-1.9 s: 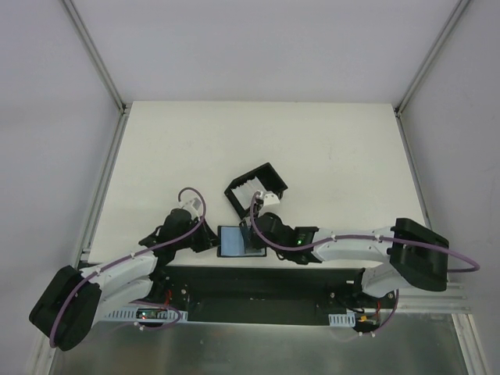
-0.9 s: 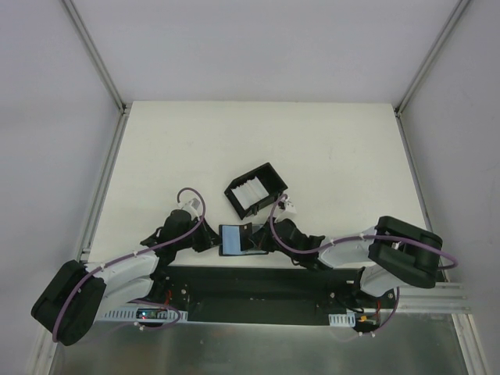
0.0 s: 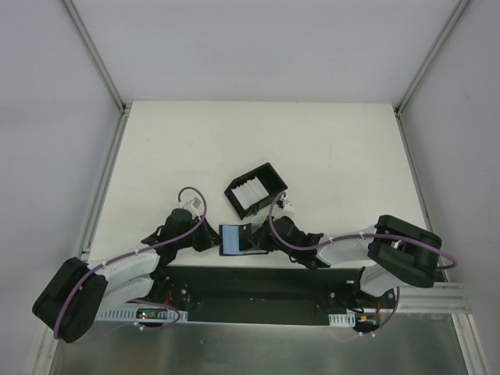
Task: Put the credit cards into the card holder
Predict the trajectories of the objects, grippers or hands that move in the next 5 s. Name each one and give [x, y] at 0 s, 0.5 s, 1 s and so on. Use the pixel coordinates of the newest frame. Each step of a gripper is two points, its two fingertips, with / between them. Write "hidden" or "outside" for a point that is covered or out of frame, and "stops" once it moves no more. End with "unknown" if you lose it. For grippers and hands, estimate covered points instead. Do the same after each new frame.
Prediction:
open black card holder with clear sleeves: [244, 240] [244, 240] [244, 240] [244, 240] [244, 239] [245, 239] [245, 238] [247, 234] [250, 229] [247, 230] [245, 231]
black credit card: [245, 237] [247, 238] [243, 238] [241, 238] [241, 238] [237, 238] [235, 238] [236, 233] [238, 228] [236, 230] [234, 231]
robot's left gripper: [224, 240]/[224, 240] [224, 239]/[224, 239] [224, 239]/[224, 239] [224, 239]/[224, 239] [225, 239]/[225, 239] [225, 238]/[225, 238] [225, 238]/[225, 238] [227, 233]/[227, 233] [232, 225]/[232, 225] [232, 224]/[232, 224] [227, 232]/[227, 232]
robot's right gripper: [249, 237]/[249, 237] [252, 239]/[252, 239] [246, 239]/[246, 239] [243, 234]/[252, 237] [244, 235]/[252, 235] [236, 236]/[244, 237] [233, 235]/[243, 236] [252, 195]/[267, 194] [256, 186]/[272, 185] [257, 182]/[274, 180] [252, 182]/[272, 179]

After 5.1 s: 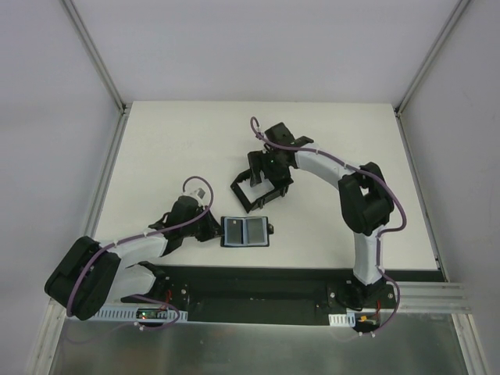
black tray with white card stack: [262, 185] [260, 186] [259, 187] [258, 187] [257, 187] [254, 187] [251, 187] stops
black credit card: hidden hidden hidden hidden [265, 180] [265, 178] [264, 177] [259, 180] [259, 180] [256, 184] [244, 200]
robot's right gripper: [253, 185]/[272, 181] [259, 180]/[267, 179] [254, 182]/[271, 180] [256, 184]/[266, 183] [260, 183]/[264, 182] [259, 180]/[262, 180] [263, 180]/[263, 180] [260, 185]/[261, 185] [263, 188]/[264, 188] [265, 178]/[265, 178] [243, 216]/[243, 216]

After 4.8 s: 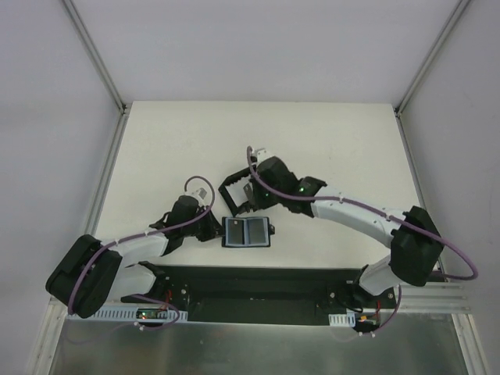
black credit card: [250, 194] [231, 211] [224, 217] [228, 222] [236, 221] [249, 220] [258, 227] [262, 231] [260, 233] [246, 232] [243, 232]
robot's right gripper: [254, 199]/[254, 199] [232, 219]/[232, 219] [226, 219]/[226, 219] [230, 223]/[230, 223] [238, 223]/[238, 223] [249, 222]/[249, 222] [261, 231]/[261, 231] [264, 233]/[264, 233] [262, 234]/[262, 234] [248, 234]/[248, 234] [251, 230]/[251, 230]

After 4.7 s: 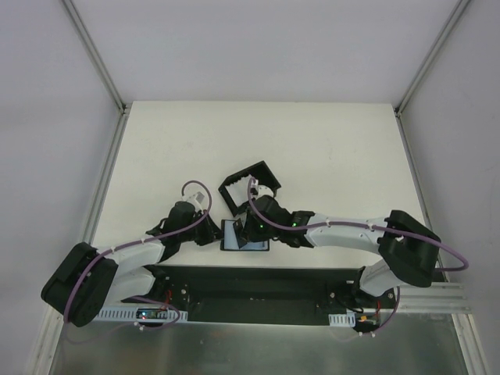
black credit card: [240, 233] [245, 232] [251, 232] [253, 232] [250, 233] [248, 234] [247, 234] [246, 234] [243, 235] [239, 235] [238, 235]
robot's right gripper: [242, 234]/[242, 234] [264, 232]/[264, 232] [263, 232]/[263, 232] [245, 233]/[245, 233] [242, 231]/[242, 231] [248, 235]/[248, 235] [250, 236]/[250, 236] [251, 236]/[251, 236] [249, 237]/[249, 237] [243, 238]/[243, 238] [244, 232]/[254, 234]

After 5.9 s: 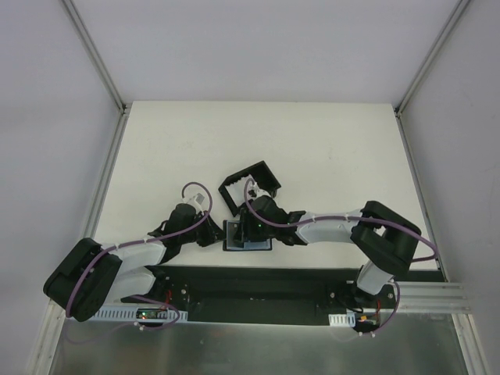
black credit card: hidden hidden hidden hidden hidden hidden [255, 181] [262, 179] [266, 190] [266, 214] [260, 227]
robot's right gripper: [234, 238]/[243, 237] [249, 189]/[264, 187] [246, 188]/[264, 184] [241, 189]/[260, 184] [242, 189]/[258, 187] [248, 184]/[255, 184] [252, 182]/[253, 181] [259, 171]/[259, 171] [273, 200]/[273, 200] [268, 221]/[268, 221] [266, 225]/[266, 225]

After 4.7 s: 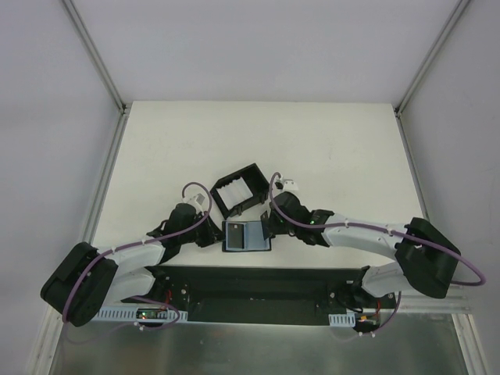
black credit card: [266, 225] [255, 228] [245, 231] [235, 233] [251, 235] [255, 237] [255, 239] [254, 241] [251, 241] [247, 241] [243, 241]
robot's right gripper: [267, 224]/[267, 224] [260, 225]/[260, 225] [244, 232]/[244, 232] [236, 231]/[236, 231] [256, 236]/[256, 236] [258, 237]/[258, 237] [258, 239]/[258, 239] [257, 242]/[257, 242] [249, 241]/[250, 242] [245, 239]/[255, 241] [239, 242]/[249, 242]

